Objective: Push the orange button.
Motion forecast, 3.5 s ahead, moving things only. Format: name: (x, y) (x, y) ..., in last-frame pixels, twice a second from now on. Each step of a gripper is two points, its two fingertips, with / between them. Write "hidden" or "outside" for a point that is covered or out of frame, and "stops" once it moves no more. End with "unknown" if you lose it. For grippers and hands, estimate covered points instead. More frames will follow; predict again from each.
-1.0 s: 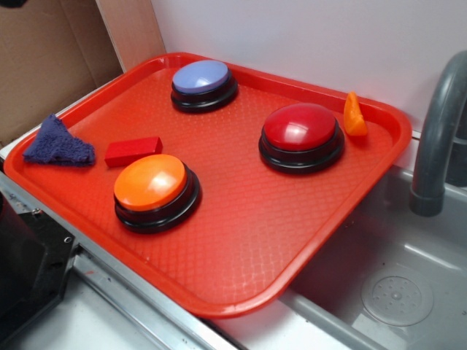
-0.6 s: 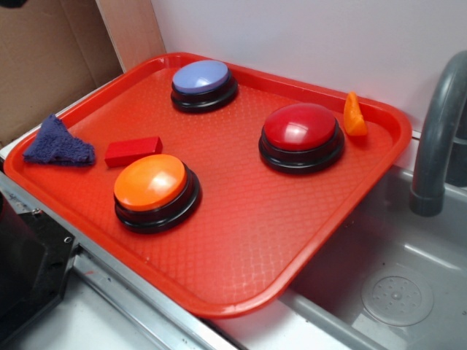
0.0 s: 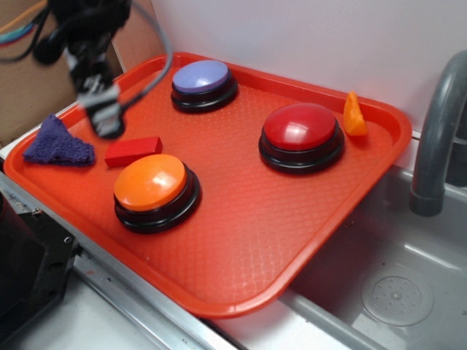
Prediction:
robot's right gripper: (98, 103)/(113, 131) (129, 161)/(141, 196) (156, 154)/(169, 193) (169, 164)/(183, 201) (134, 132)/(147, 171) (119, 116)/(132, 153) (111, 107)/(125, 142) (110, 98)/(124, 130)

